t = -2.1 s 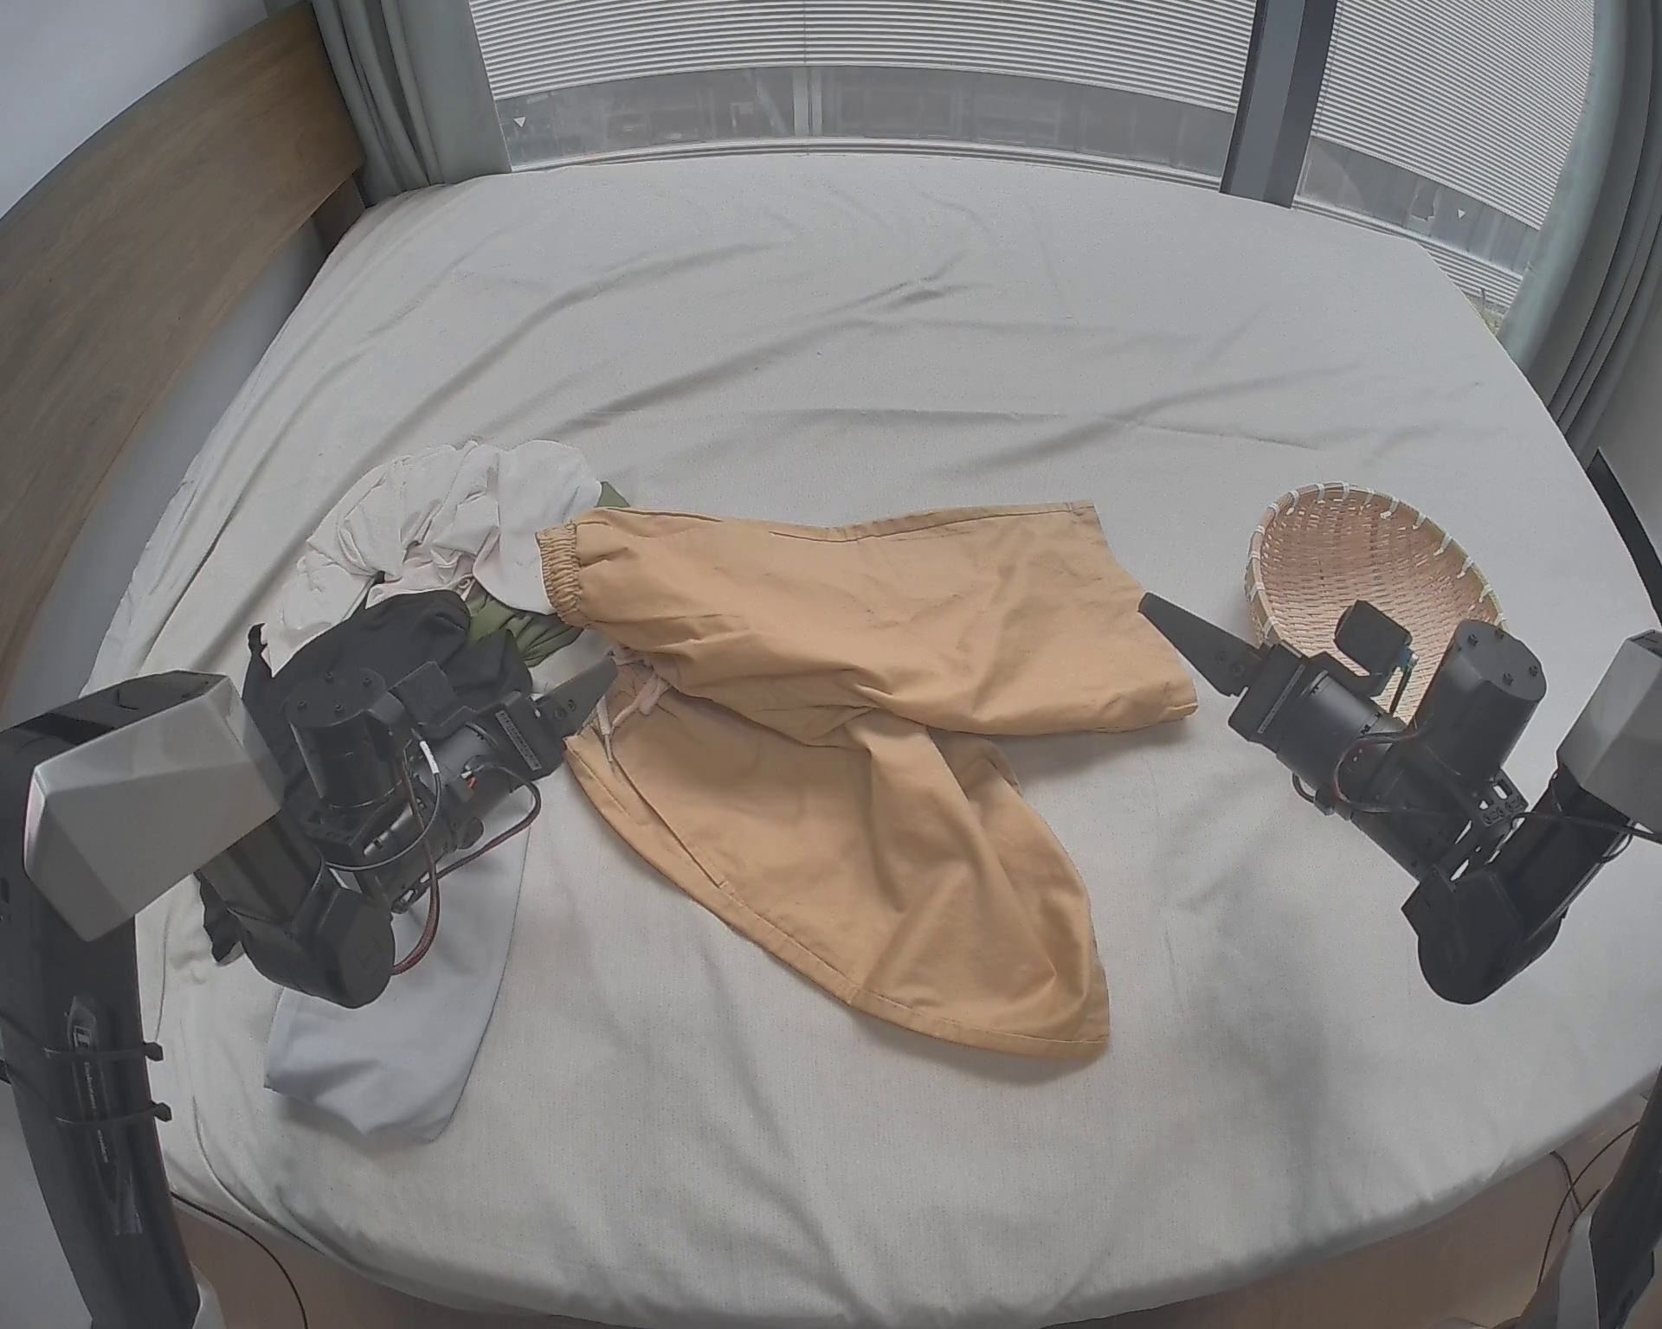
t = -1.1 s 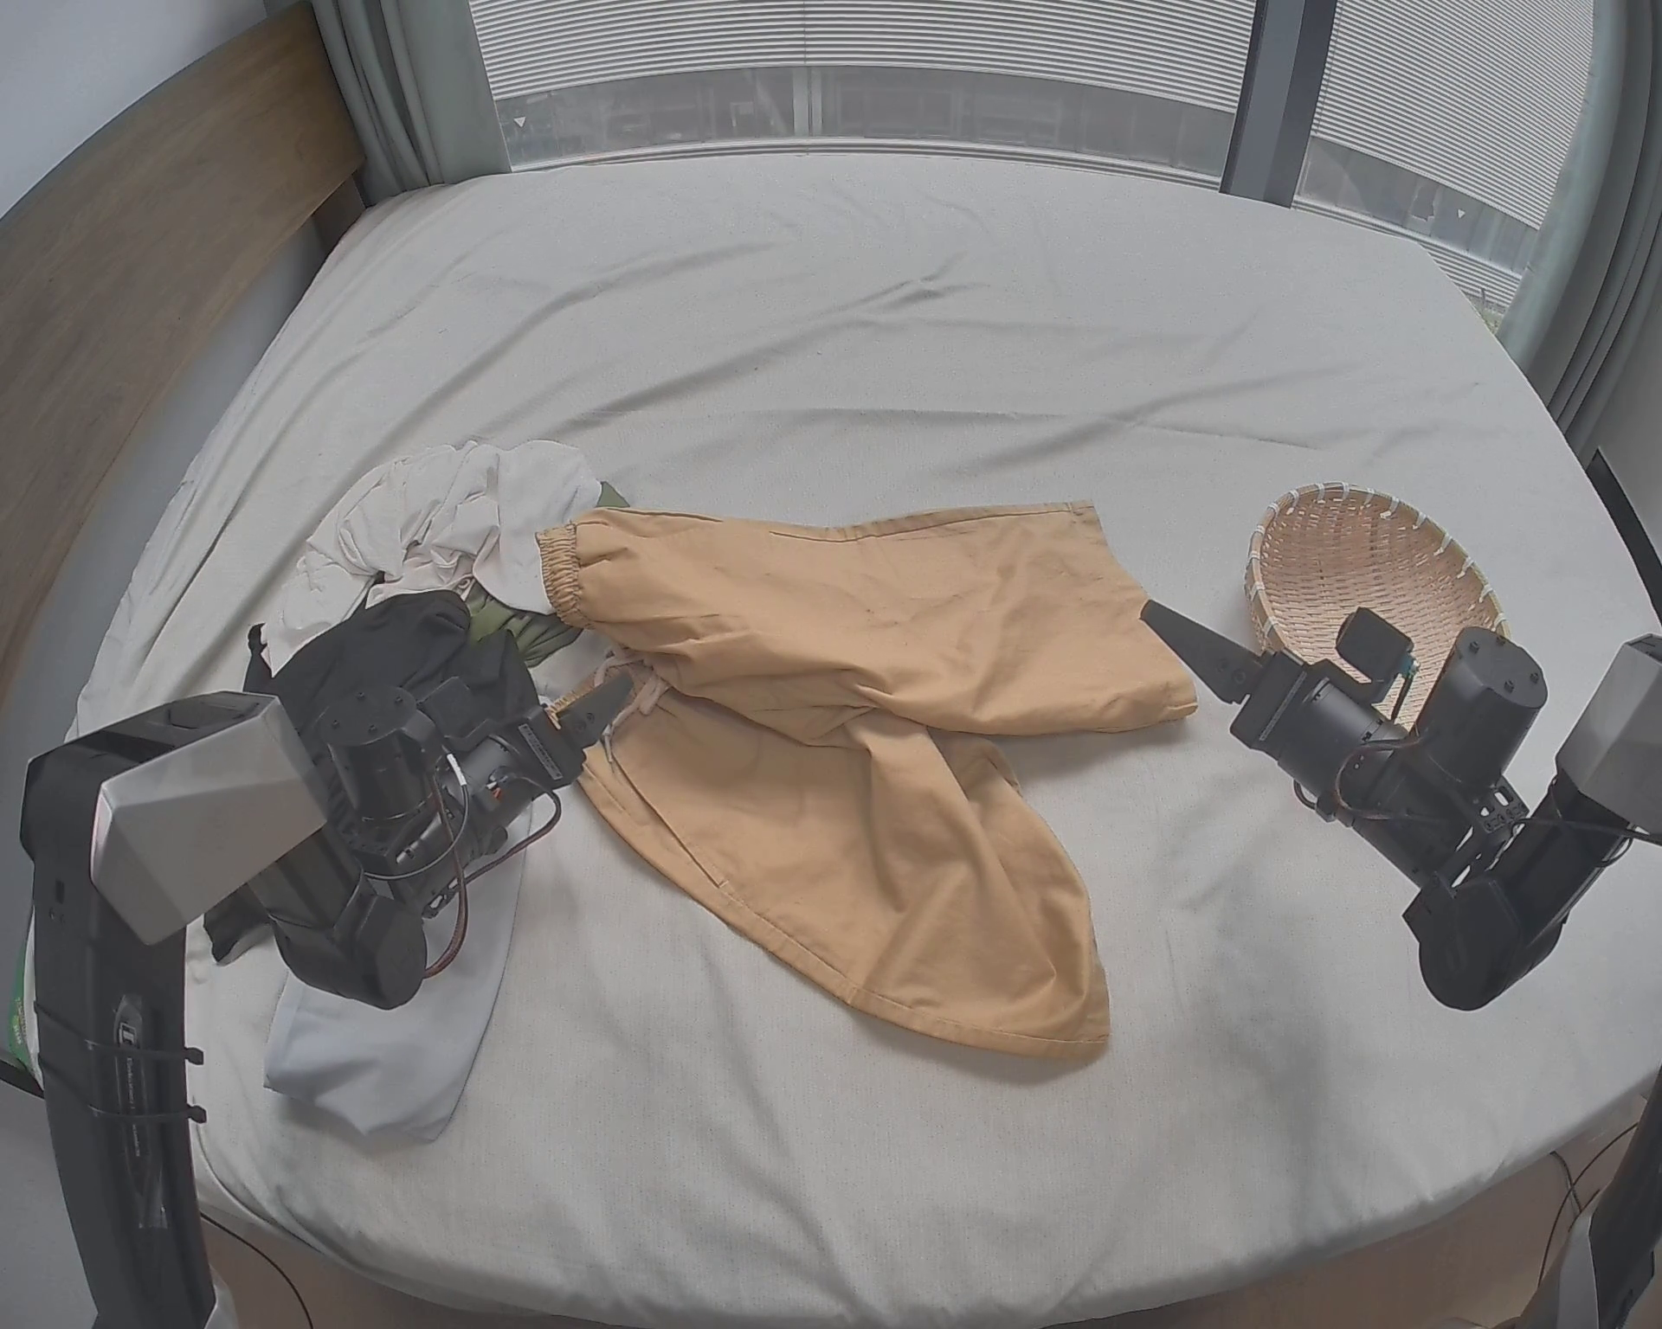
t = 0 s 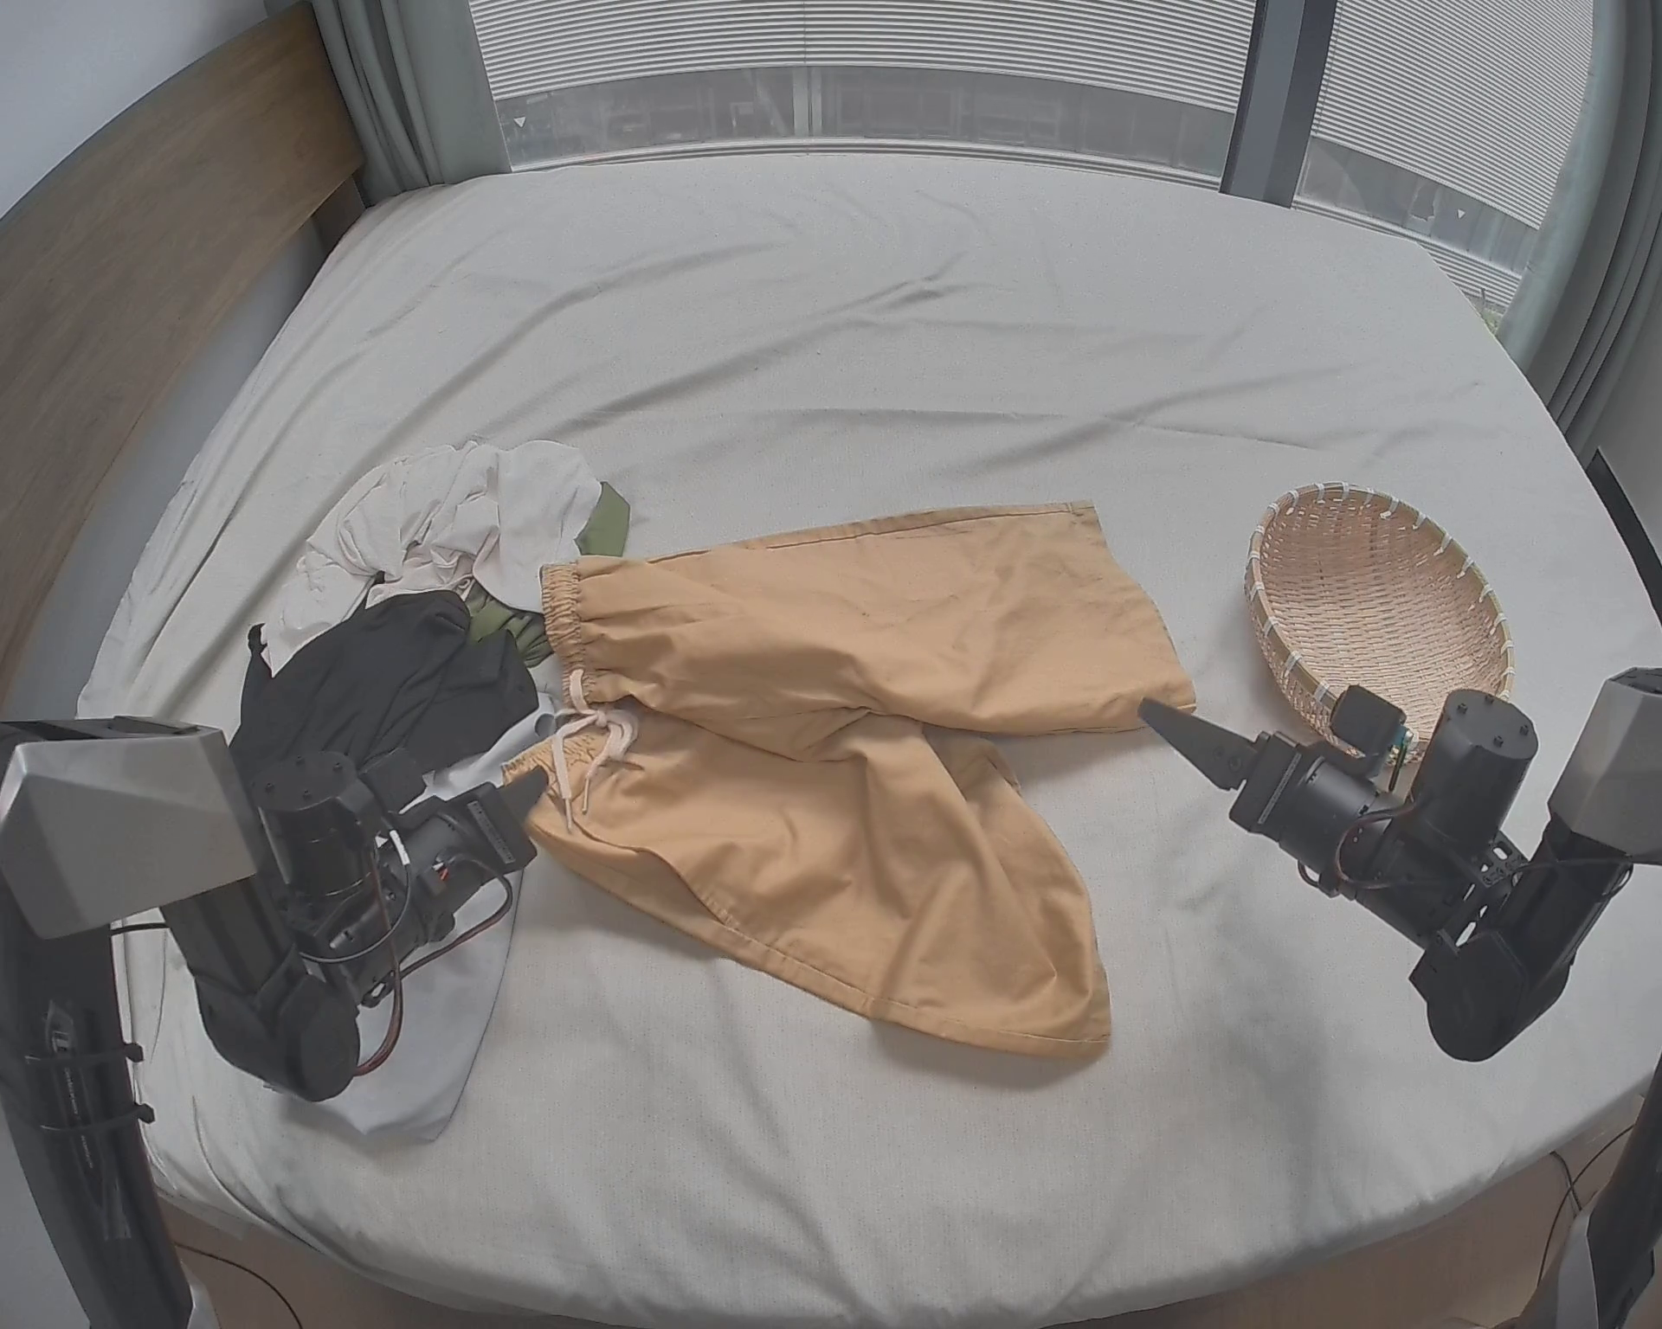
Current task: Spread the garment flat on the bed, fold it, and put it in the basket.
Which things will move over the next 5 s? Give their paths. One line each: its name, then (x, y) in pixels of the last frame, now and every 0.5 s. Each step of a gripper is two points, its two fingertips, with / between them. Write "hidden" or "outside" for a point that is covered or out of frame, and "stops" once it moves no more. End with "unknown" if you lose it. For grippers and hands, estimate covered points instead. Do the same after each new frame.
tan drawstring shorts: (867, 755) (849, 776) (844, 781) (841, 784) (841, 784) (842, 785) (844, 787) (850, 792) (856, 797) stops
robot's left gripper: (530, 786)/(537, 783) (491, 857)/(498, 854) (478, 901)/(485, 899) (482, 893)/(490, 891) (484, 896)/(492, 893) (487, 903)/(494, 900) (491, 912)/(498, 909) stops
robot's right gripper: (1148, 711)/(1209, 737) (1115, 858)/(1185, 872) (1079, 901)/(1152, 910) (1057, 893)/(1129, 903) (1000, 767)/(1070, 780) (990, 774)/(1006, 775) (1022, 774)/(1026, 774) (1108, 788)/(1112, 788) (1156, 777)/(1160, 778) (1137, 792)/(1220, 807) (1137, 828)/(1204, 870)

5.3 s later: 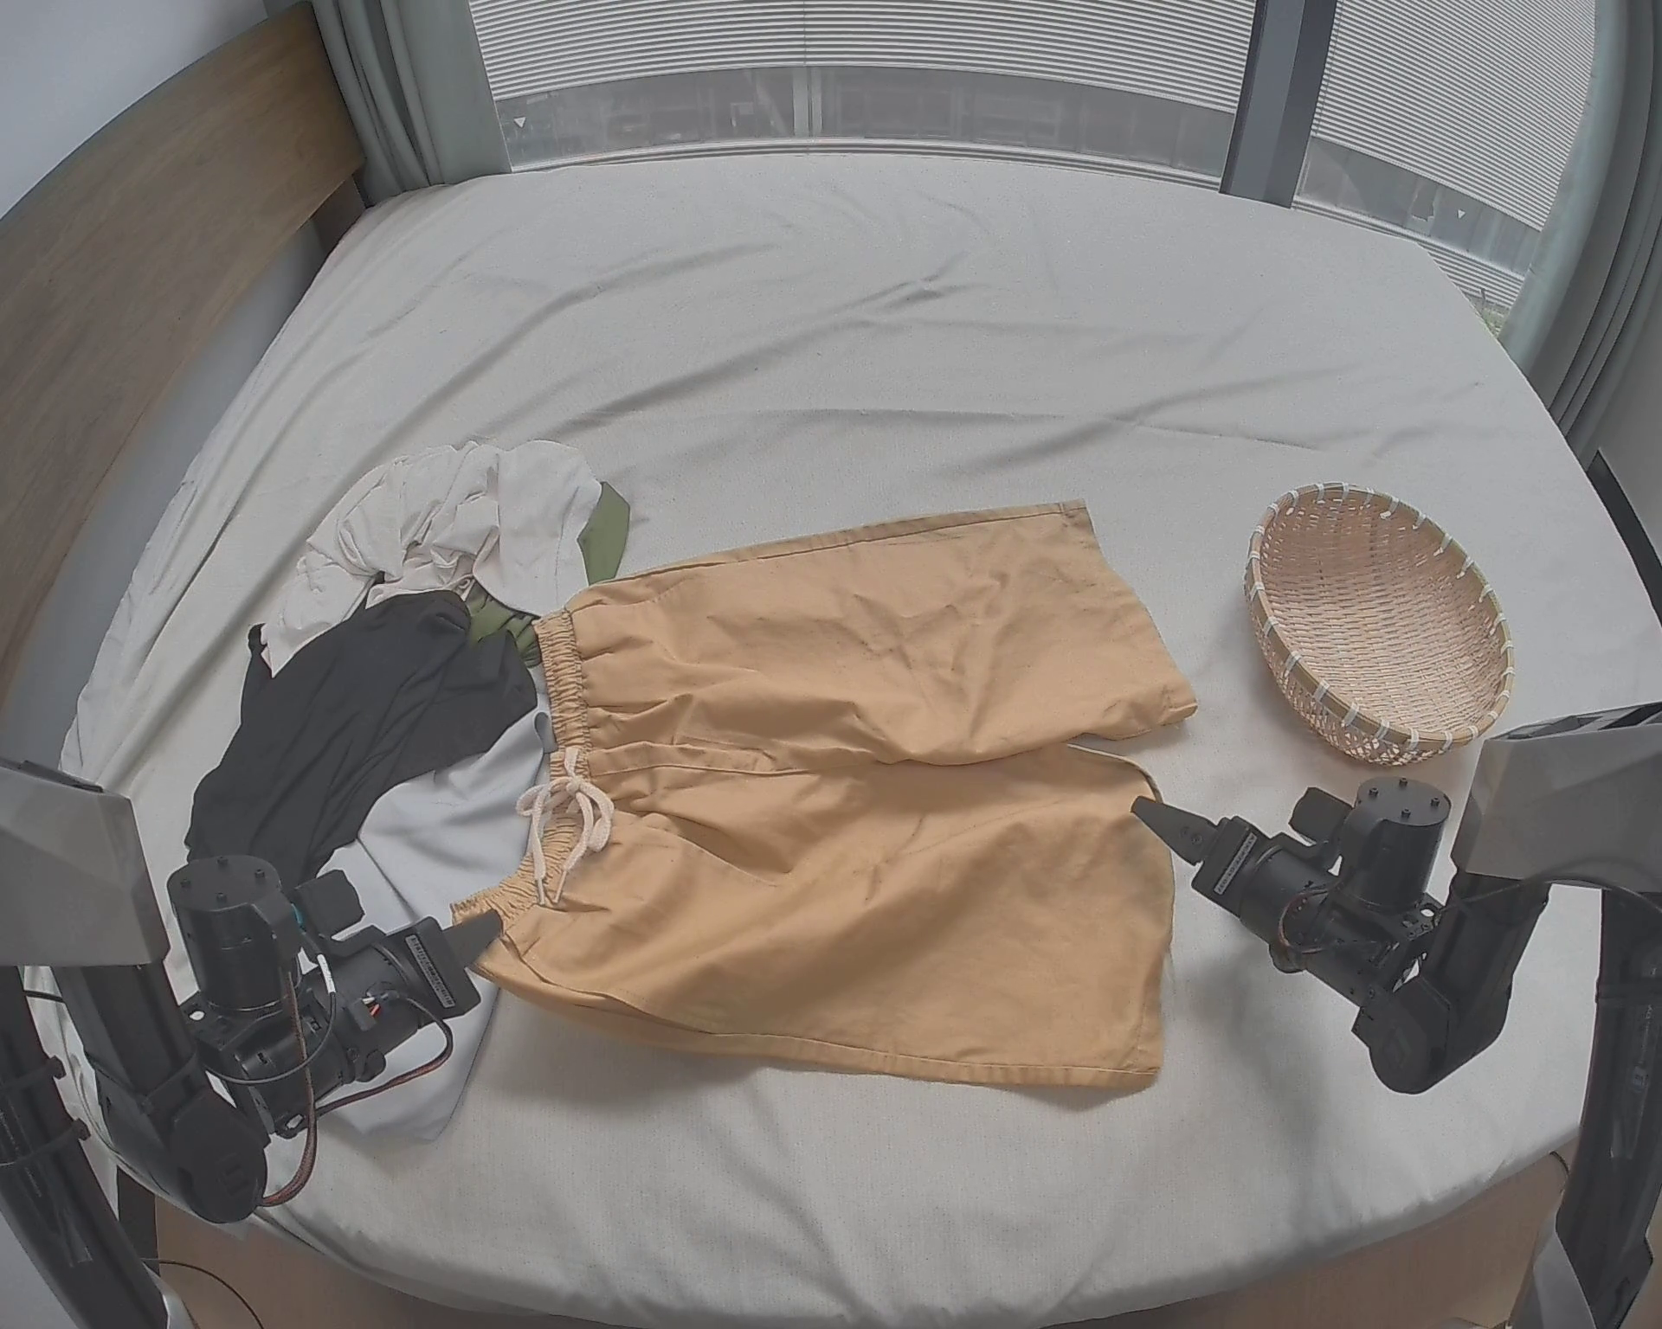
robot's right gripper: (1145, 792)/(1209, 837) (1159, 791)/(1177, 804) (1179, 777)/(1182, 779) (1217, 727)/(1220, 729) (1177, 765)/(1241, 801) (1164, 798)/(1215, 824) (1199, 797)/(1203, 799) (1225, 738)/(1229, 740) (1202, 720)/(1265, 758) (1172, 918)/(1246, 947) (1116, 1024)/(1195, 1048)

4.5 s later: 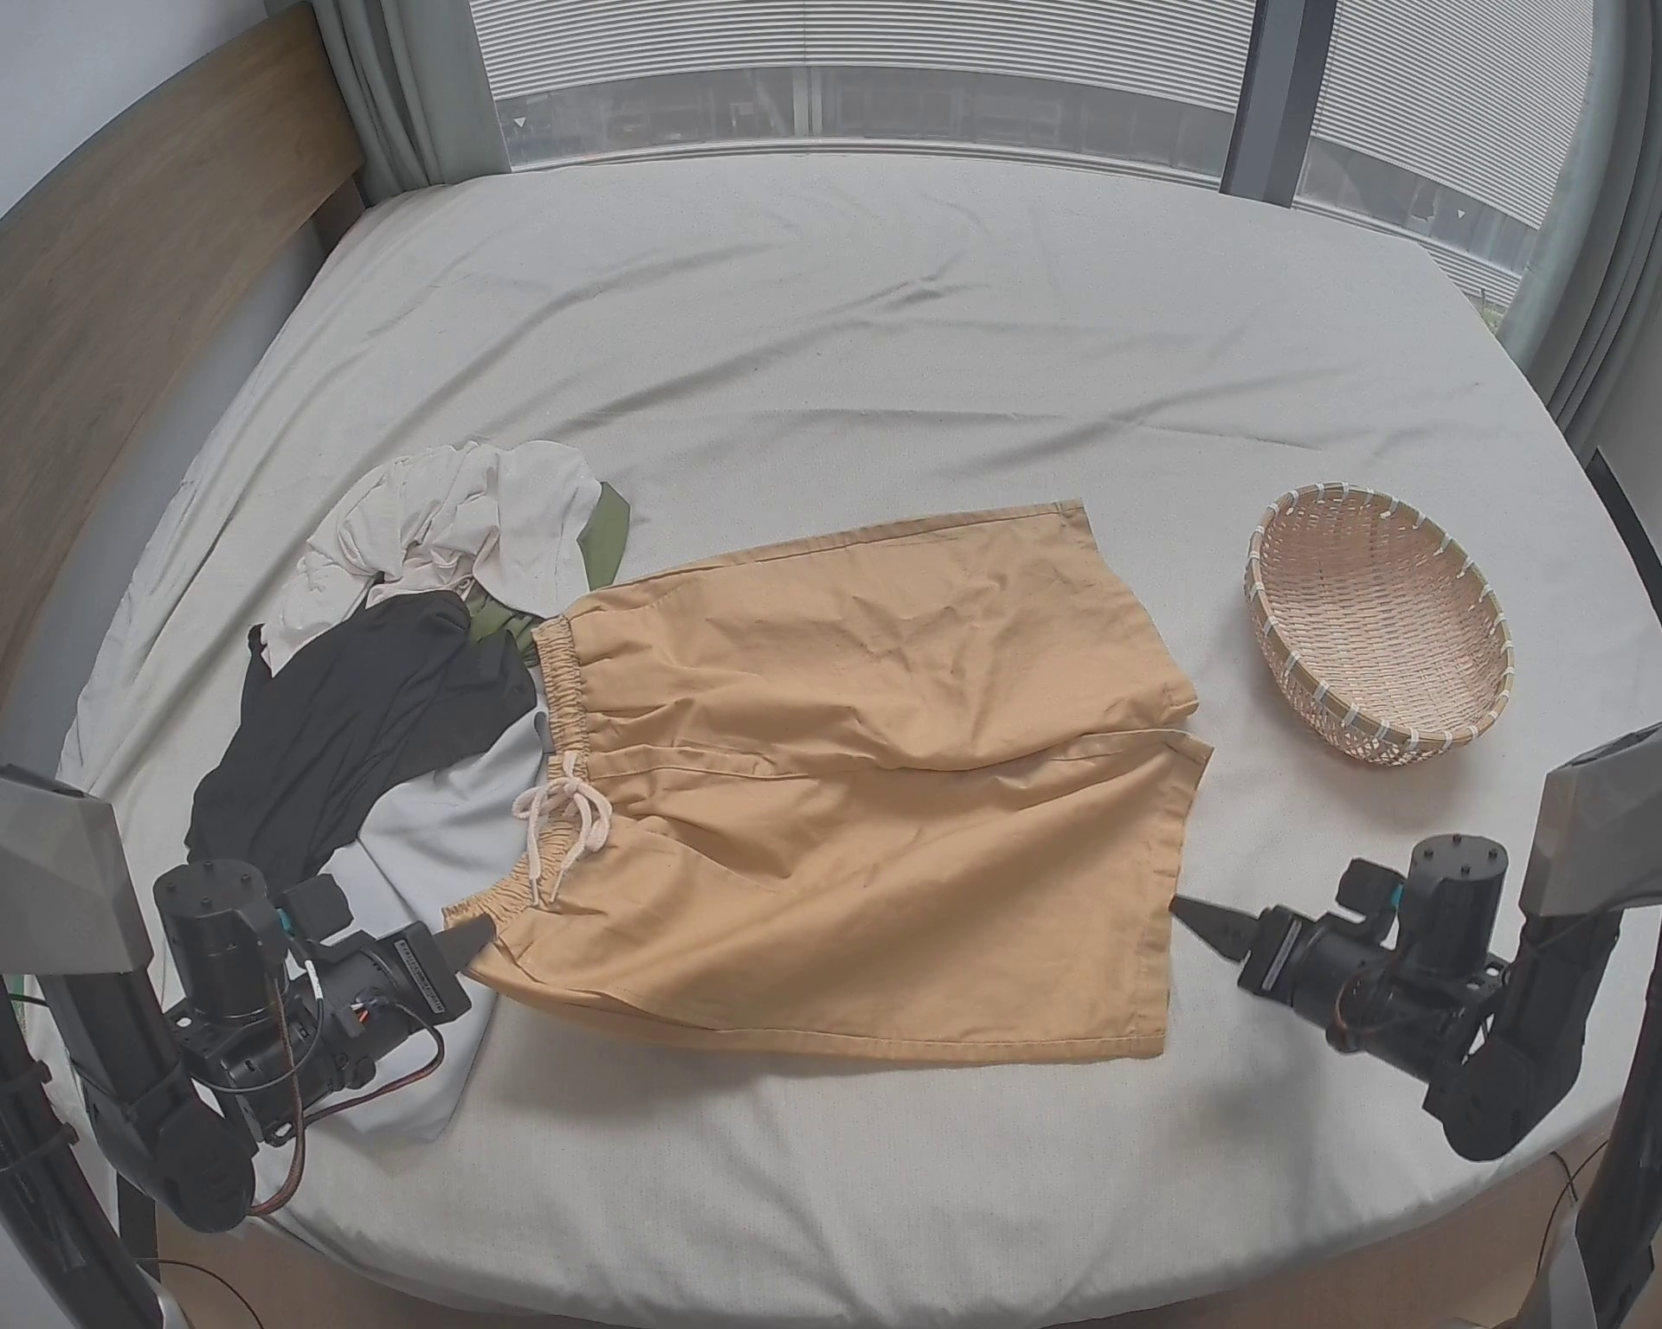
tan drawstring shorts: (865, 794) (865, 796) (865, 798) (869, 808) (877, 826) (880, 834) (878, 828) (878, 765) (878, 703) (878, 688) (878, 686)
robot's left gripper: (481, 926)/(488, 923) (490, 929)/(497, 926) (490, 930)/(497, 927) (490, 955)/(497, 952) (514, 1041)/(522, 1039) (521, 1058)/(529, 1057) (517, 1023)/(525, 1022) (479, 858)/(486, 855) (472, 765)/(479, 762) (479, 721)/(485, 717) (498, 725)/(505, 720)
robot's right gripper: (1172, 918)/(1246, 947) (1116, 1024)/(1195, 1048) (1119, 1025)/(1136, 1030) (1174, 1037)/(1179, 1038) (1221, 1046)/(1226, 1046) (1227, 1071)/(1233, 1071) (1239, 983)/(1244, 983) (1255, 755)/(1260, 756) (1277, 582)/(1281, 584) (1248, 547)/(1252, 550) (1202, 499)/(1207, 501)

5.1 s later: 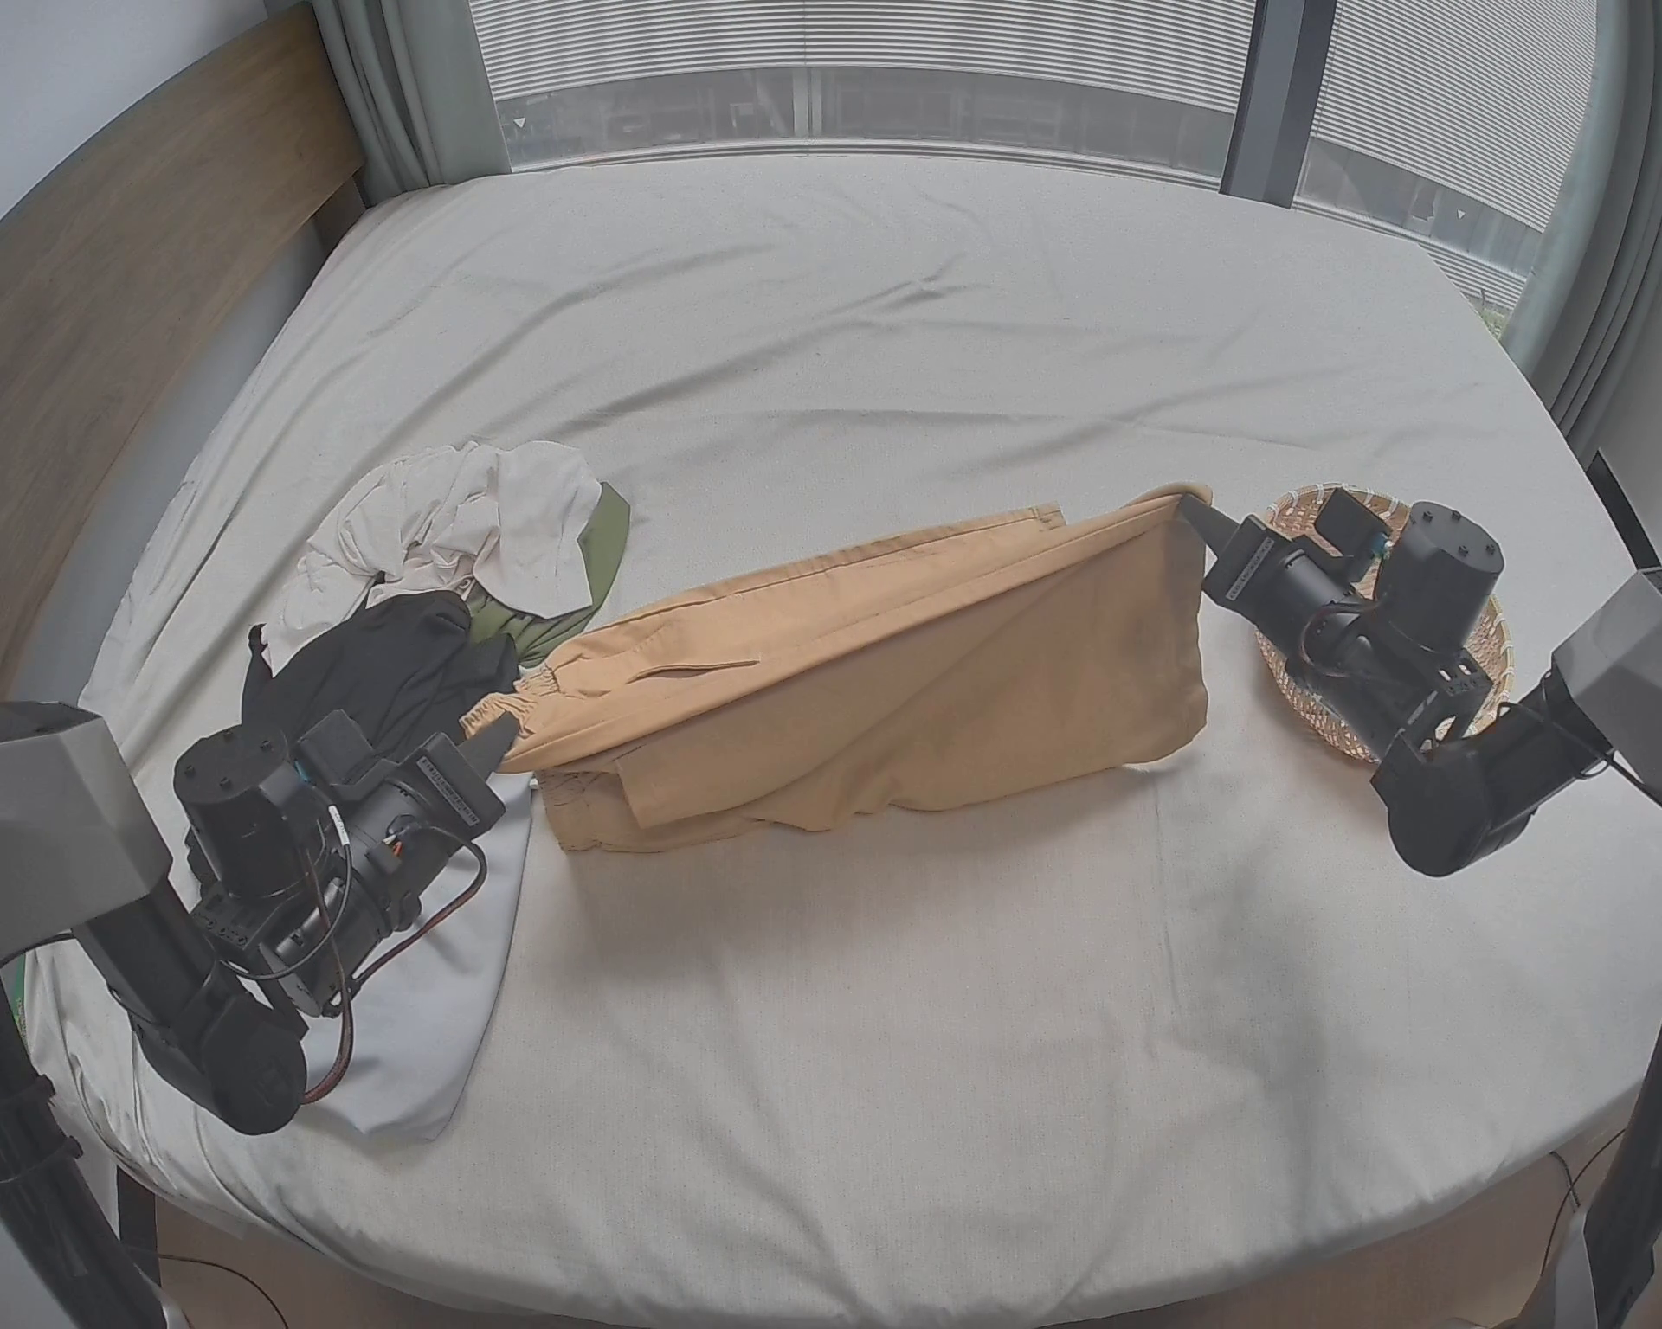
tan drawstring shorts: (878, 685) (872, 687) (867, 690) (865, 690) (865, 690) (865, 690) (865, 690) (864, 690) (862, 690) (879, 707) (958, 755)
robot's left gripper: (500, 725)/(507, 720) (491, 713)/(500, 706) (426, 713)/(500, 648) (488, 782)/(572, 729) (534, 879)/(627, 842) (535, 883)/(629, 848) (531, 885)/(628, 854) (529, 889)/(626, 859) (499, 885)/(593, 850) (466, 899)/(554, 858) (484, 905)/(571, 866)
robot's right gripper: (1194, 492)/(1199, 495) (1172, 479)/(1177, 481) (1136, 427)/(1213, 471) (1155, 618)/(1229, 670) (1116, 722)/(1188, 778) (1073, 697)/(1144, 754) (1082, 666)/(1152, 725) (1057, 670)/(1129, 729) (1068, 659)/(1087, 675) (1106, 690)/(1111, 693) (1204, 751)/(1209, 754)

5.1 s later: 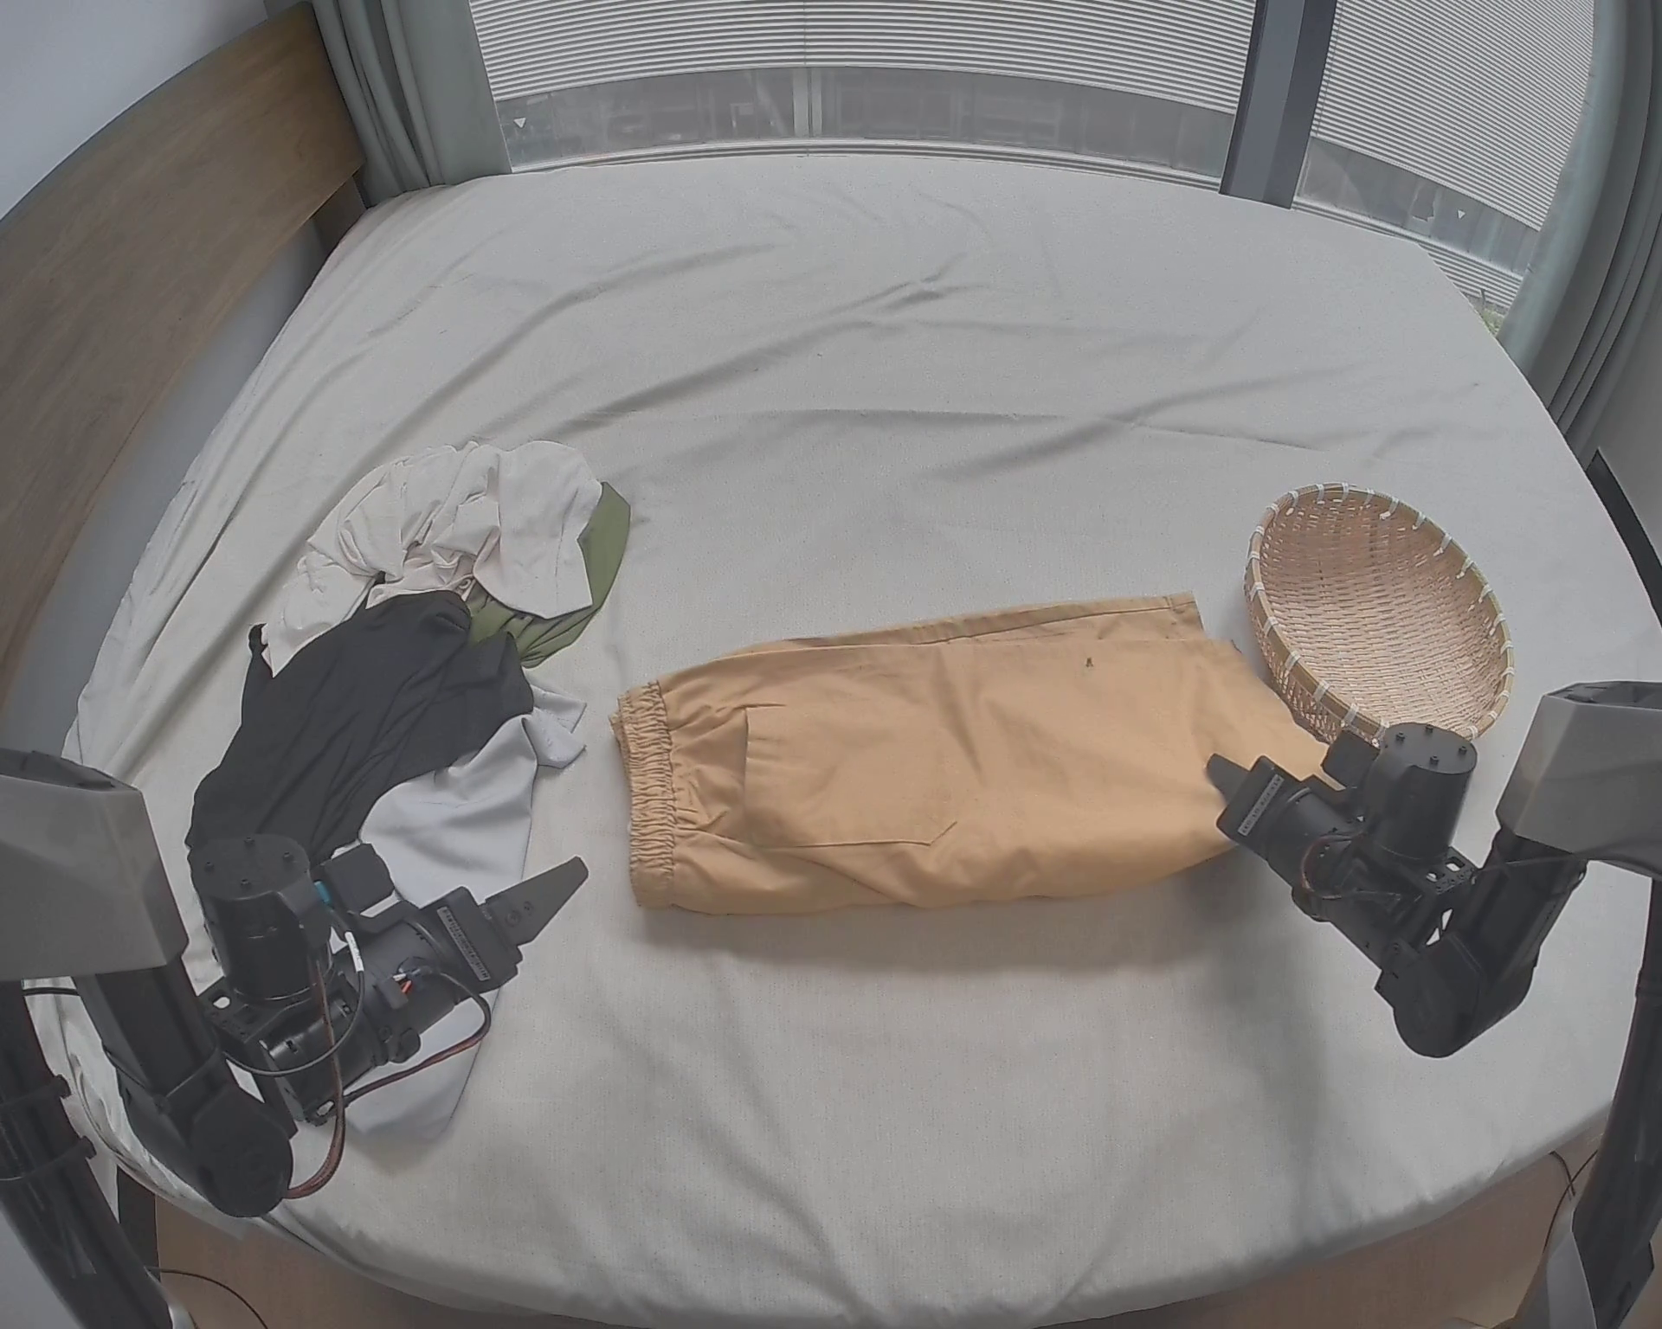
tan drawstring shorts: (976, 766) (985, 773) (992, 779) (992, 781) (988, 782) (935, 796) (878, 813) (912, 808) (946, 803) (974, 805) (989, 814)
robot's left gripper: (498, 906)/(586, 869) (584, 896)/(675, 863) (628, 892)/(718, 862) (655, 848)/(740, 814) (700, 824)/(726, 814) (628, 824)/(640, 818) (517, 827)/(527, 819) (571, 780)/(582, 773) (749, 696)/(762, 690) (934, 737)/(948, 734) (998, 769)/(1012, 767)
robot's right gripper: (1225, 755)/(1229, 758) (1218, 761)/(1286, 804) (1272, 752)/(1338, 801) (1281, 672)/(1342, 723) (1275, 668)/(1335, 720) (1274, 669)/(1335, 721) (1271, 672)/(1332, 723) (1252, 679)/(1315, 728) (1238, 664)/(1301, 714) stops

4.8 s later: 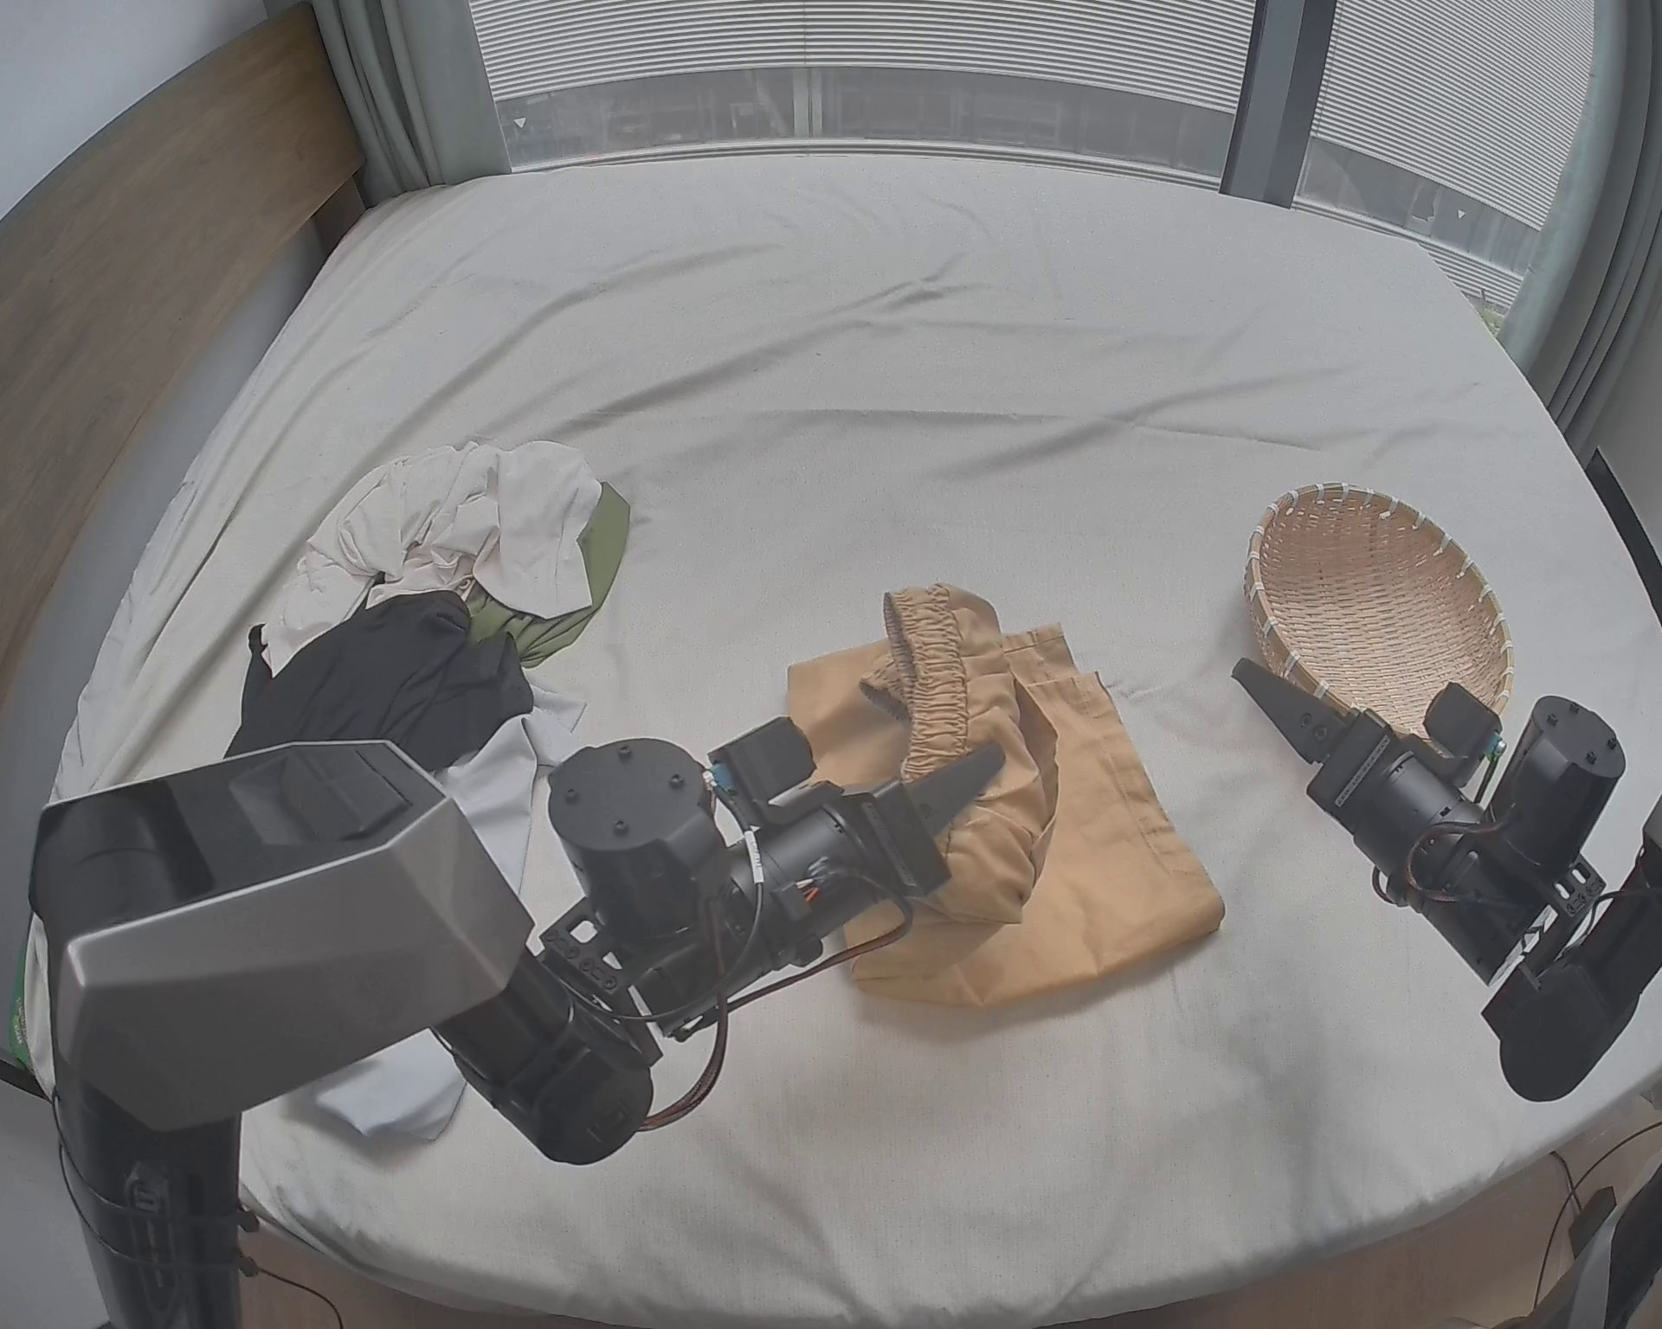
tan drawstring shorts: (987, 812) (992, 818) (1009, 822) (1013, 823) (1013, 823) (1013, 823) (1000, 821) (1005, 806) (1054, 755) (1111, 696) (1120, 700)
robot's left gripper: (985, 756)/(999, 754) (979, 783)/(1060, 770) (917, 823)/(1025, 815) (712, 845)/(818, 838) (580, 873)/(682, 869) (498, 881)/(599, 865) (494, 880)/(596, 865) (478, 850)/(580, 833) (469, 840)/(570, 822) stops
robot's right gripper: (1248, 660)/(1306, 717) (1249, 663)/(1308, 720) (1246, 699)/(1306, 753) (1222, 764)/(1283, 820) (1171, 871)/(1235, 923) (1103, 843)/(1167, 895) (1074, 854)/(1112, 883) (1109, 797)/(1125, 811) (1172, 649)/(1185, 668) (1190, 594)/(1201, 615) (1192, 596)/(1203, 616)

